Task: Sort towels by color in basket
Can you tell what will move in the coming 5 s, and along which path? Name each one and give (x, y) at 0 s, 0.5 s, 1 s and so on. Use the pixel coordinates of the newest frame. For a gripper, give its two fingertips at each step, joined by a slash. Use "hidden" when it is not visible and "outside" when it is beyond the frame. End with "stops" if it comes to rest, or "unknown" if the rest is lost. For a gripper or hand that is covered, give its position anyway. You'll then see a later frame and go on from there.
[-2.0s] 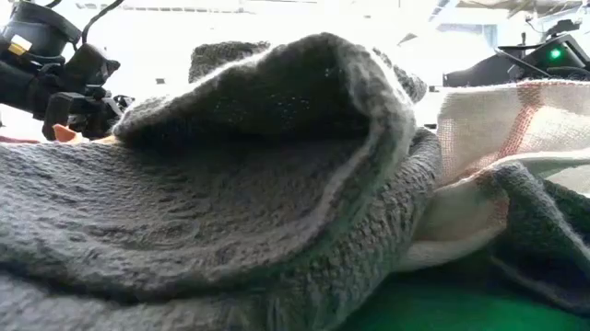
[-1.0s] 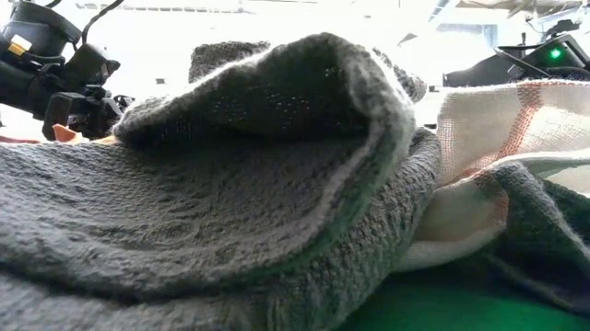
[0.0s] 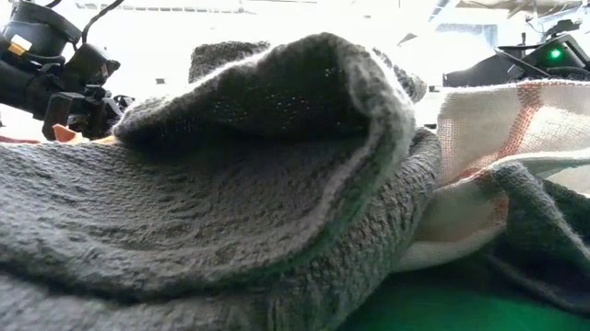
white towel: hidden hidden hidden hidden hidden hidden hidden hidden (373, 51) (479, 32) (452, 52)
robot's left gripper: (160, 146)/(155, 148) (160, 146)/(156, 148) (178, 80)/(178, 71) (178, 59)/(177, 47) (179, 55)/(178, 42) (181, 18)/(182, 6) (187, 17)/(190, 5) (191, 9)/outside outside outside outside
robot's right gripper: (436, 179)/(441, 187) (436, 179)/(441, 187) (418, 125)/(420, 138) (421, 31)/(416, 47) (361, 76)/(363, 92) (321, 142)/(337, 149) (298, 191)/(308, 191) (305, 57)/(305, 58) outside outside outside

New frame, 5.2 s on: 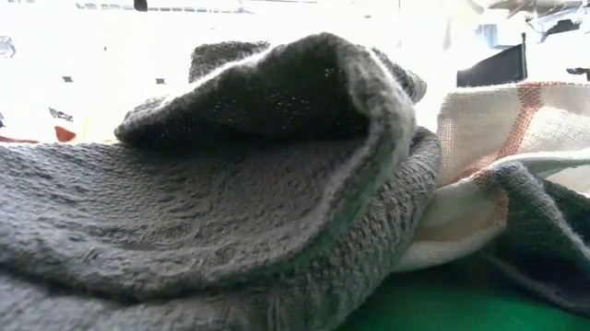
white towel: (441, 60) (456, 87) (466, 103) hidden hidden hidden hidden hidden hidden hidden hidden
gray towel: (525, 211) (525, 211) (525, 211) (525, 211) (525, 211) (525, 211) (525, 211) (525, 211) (525, 211) (525, 211) (510, 193)
robot's left gripper: outside outside outside outside outside outside outside outside (200, 5)/outside (197, 14)/(198, 2) (183, 23)/(184, 9)
robot's right gripper: outside (460, 60)/(461, 60) (440, 84)/(440, 84) (470, 114)/(471, 114) (432, 147)/(433, 147) (448, 165)/(449, 165) (445, 186)/(456, 186) (426, 160)/(448, 165) (400, 81)/(411, 96) (426, 67)/(414, 94) (436, 114)/(433, 128)

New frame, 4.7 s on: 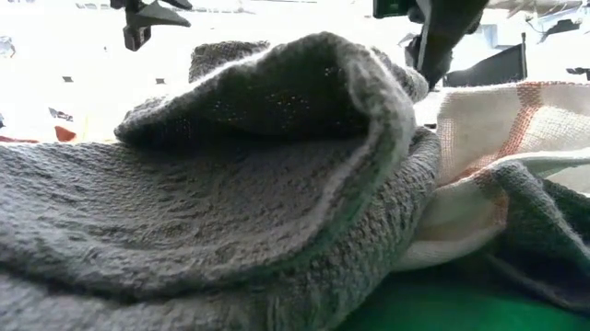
gray towel: (525, 211) (499, 181) (473, 150) (447, 120) (410, 70) (365, 32) (367, 37) (371, 55) (379, 52) (354, 47) (306, 37)
cream towel with orange stripes: (502, 165) (503, 167) (504, 168) (505, 169) (502, 177) (500, 200) stops
robot's left gripper: (190, 26)/(191, 13) (182, 22)/(183, 8) (188, 13)/outside outside outside outside outside (310, 38)/(324, 13) (344, 29)/(358, 3) outside outside
robot's right gripper: (403, 82)/(396, 108) (435, 128)/(431, 139) (435, 125)/(435, 126) outside outside outside outside outside outside outside outside

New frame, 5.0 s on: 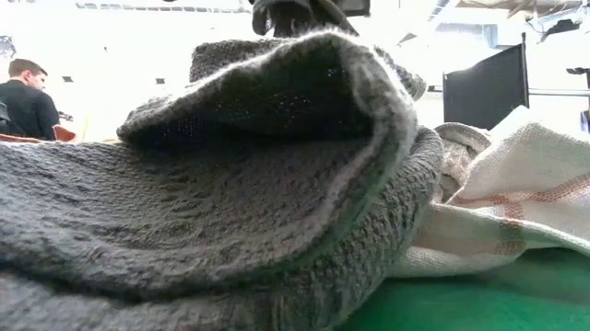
gray towel: (306, 37) (304, 32) (295, 32) (290, 32) (285, 32) (306, 32) (352, 35) (361, 46) (352, 60) (325, 68) hidden
robot's right gripper: outside outside outside outside outside outside outside outside (339, 30)/(339, 30) (304, 84)/(304, 84) (303, 83)/(304, 83)

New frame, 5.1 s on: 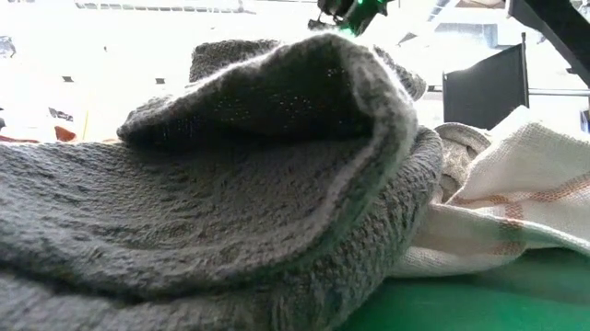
robot's left gripper: outside outside outside outside outside outside outside outside (222, 20)/outside (187, 87)/(198, 73) (170, 143)/(183, 140)
robot's right gripper: (315, 92)/(315, 92) (341, 114)/(342, 114) (316, 142)/(316, 142) (323, 167)/(323, 167) (330, 168)/(333, 169) (335, 136)/(344, 140) (299, 134)/(309, 137) (307, 144)/(317, 147) (310, 75)/(319, 83) (306, 52)/(312, 66) (332, 33)/(339, 48)

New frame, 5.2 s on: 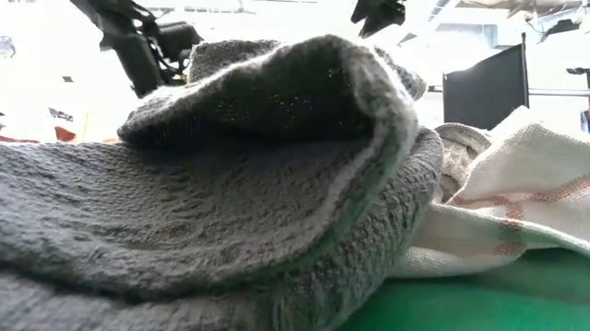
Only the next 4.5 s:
orange towel: hidden hidden hidden hidden hidden hidden hidden (269, 58) (288, 44) (277, 44)
robot's left gripper: (184, 155)/(189, 156) (197, 190)/(191, 193) (209, 173)/(209, 173) (222, 151)/(220, 151) (207, 198)/(200, 200) (208, 163)/(208, 163) (246, 26)/(246, 26) (265, 18)/(265, 18) outside outside
robot's right gripper: (348, 26)/(354, 42) (355, 15)/(360, 33) (358, 17)/(363, 34) (353, 11)/(359, 28) (353, 4)/(359, 23) (352, 9)/(359, 26) outside outside/(285, 10) (264, 9)/(275, 26) (250, 11)/(256, 19)

